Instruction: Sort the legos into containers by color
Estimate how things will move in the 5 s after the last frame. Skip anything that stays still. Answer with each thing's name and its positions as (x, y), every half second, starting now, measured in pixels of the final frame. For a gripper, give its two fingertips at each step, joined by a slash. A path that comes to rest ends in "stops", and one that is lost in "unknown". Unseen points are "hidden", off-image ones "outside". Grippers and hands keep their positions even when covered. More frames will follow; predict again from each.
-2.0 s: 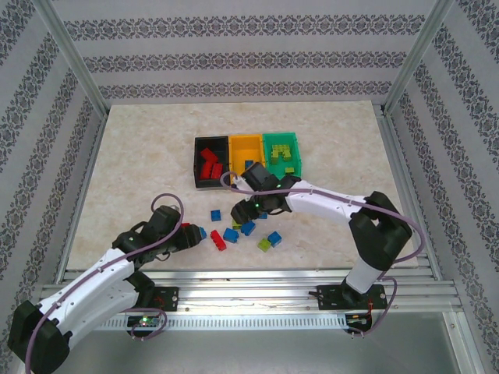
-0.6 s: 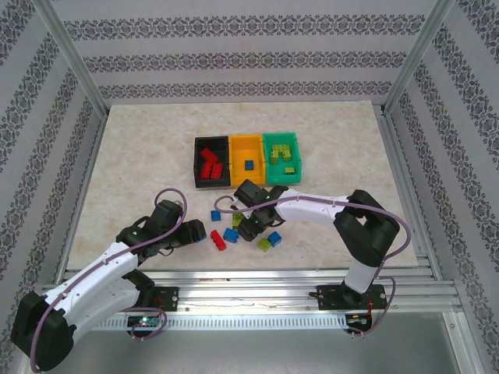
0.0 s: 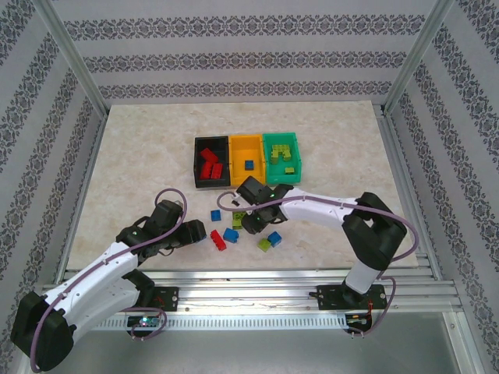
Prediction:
long green brick: (242, 214) (242, 214) (242, 214) (242, 214) (242, 214) hidden hidden hidden hidden (263, 165) (278, 152)
robot's right gripper: (249, 225)/(256, 220) (240, 163)/(248, 159) (240, 160)/(252, 155) (245, 200)/(256, 194) (242, 215)/(252, 204) (242, 216)/(250, 202) (243, 220)/(250, 204) (240, 219)/(246, 207) (242, 212)/(245, 206) (260, 172)/(267, 167) (276, 148)/(290, 145)

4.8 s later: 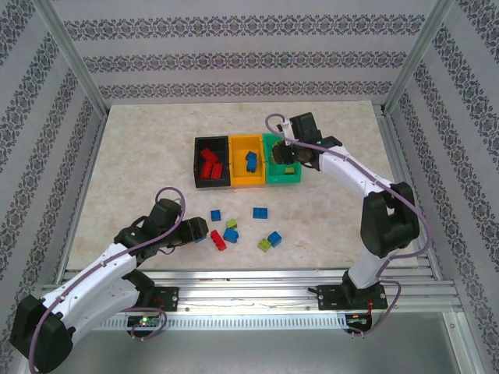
small green brick: (232, 224) (232, 224) (232, 224) (232, 224) hidden hidden hidden hidden hidden hidden (275, 169)
robot's left gripper: (189, 233)/(205, 227) (188, 233)/(205, 227) (197, 226)/(213, 221) (219, 219)/(236, 218) (225, 220)/(244, 221) (226, 223)/(244, 225) (228, 224)/(241, 227) (231, 224)/(241, 226) (251, 204)/(261, 206) (267, 159)/(278, 160) (267, 157)/(281, 159)
robot's right gripper: (277, 154)/(287, 151) (278, 156)/(293, 153) (281, 175)/(296, 171) (280, 181)/(295, 177) (281, 180)/(296, 177) (281, 180)/(296, 176) (281, 180)/(296, 176) (282, 180)/(297, 177) (290, 179)/(305, 178) (300, 176)/(314, 178) (298, 175)/(311, 177)

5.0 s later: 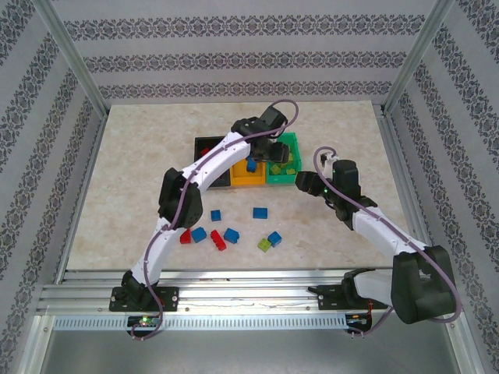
robot's left gripper: (267, 157)/(281, 158) (239, 185)/(254, 185) (211, 204)/(226, 203) (207, 204)/(222, 202) (207, 205)/(222, 204) (209, 205)/(223, 204) (209, 206)/(223, 205) (209, 206)/(223, 204) (207, 206)/(221, 204) (203, 213)/(218, 211) (194, 220)/(211, 217)
robot's right gripper: (298, 175)/(311, 177) (284, 183)/(297, 184) (260, 209)/(272, 205) (257, 249)/(270, 243) (261, 243)/(275, 237) (258, 249)/(271, 239) (258, 252)/(271, 242) (259, 241)/(265, 236) (274, 170)/(282, 167) (278, 144)/(289, 144) (273, 156)/(286, 155)

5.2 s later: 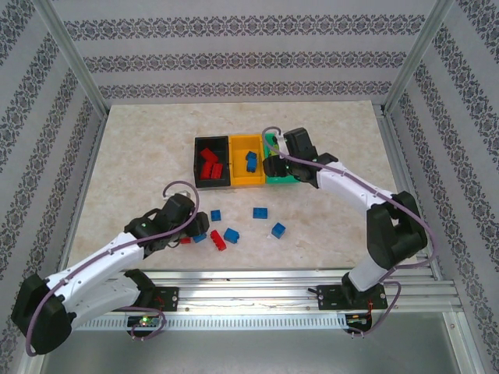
long red brick: (185, 233) (185, 233) (185, 233) (185, 232) (187, 224) (200, 188) (210, 148) (214, 146) (217, 152) (218, 156) (218, 156)
robot's left gripper: (188, 223)/(204, 221) (173, 234)/(189, 229) (176, 233)/(192, 229) (181, 232)/(191, 230) (184, 226)/(191, 224) (197, 188)/(205, 187) (210, 143)/(217, 142) (207, 145)/(222, 144) (201, 176)/(215, 175) (205, 206)/(220, 205) (207, 234)/(222, 233)
robot's right gripper: (268, 165)/(281, 162) (270, 187)/(283, 182) (266, 196)/(279, 190) (267, 195)/(280, 189) (267, 194)/(279, 188) (268, 196)/(281, 190) (275, 192)/(288, 187) (275, 192)/(288, 186) (273, 193)/(286, 188) stops

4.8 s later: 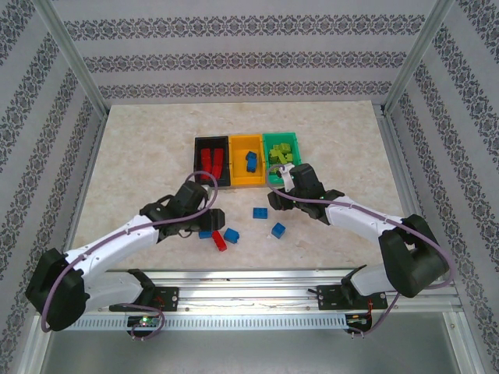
long red brick: (218, 240) hidden hidden hidden hidden hidden hidden (221, 163) stops
robot's left gripper: (207, 220)/(222, 219) (208, 246)/(222, 245) (213, 244)/(228, 242) (215, 244)/(225, 243) (218, 237)/(224, 237) (204, 212)/(210, 211) (207, 161)/(213, 160) (198, 154)/(215, 155) (183, 164)/(200, 166) (187, 165)/(203, 166) (190, 166)/(205, 166)
robot's right gripper: (271, 196)/(284, 191) (271, 196)/(284, 191) (271, 194)/(284, 188) (270, 194)/(284, 189) (270, 194)/(284, 189) (270, 194)/(283, 189) (270, 194)/(283, 189) (269, 196)/(283, 190) (267, 198)/(280, 193) (265, 201)/(278, 196) (268, 221)/(281, 216)

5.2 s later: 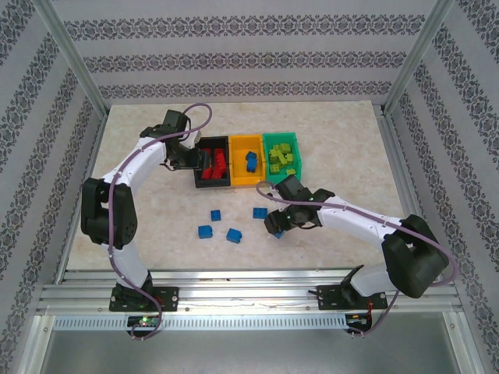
blue square brick: (278, 230) hidden hidden hidden hidden hidden (239, 156) stops
robot's right gripper: (270, 226)/(283, 220) (270, 233)/(283, 226) (273, 234)/(281, 229) (271, 234)/(278, 230) (248, 201)/(255, 198) (239, 153)/(249, 149) (248, 185)/(259, 180) (255, 204)/(266, 198) (255, 211)/(269, 204) (251, 221)/(268, 211) (254, 218)/(264, 212)

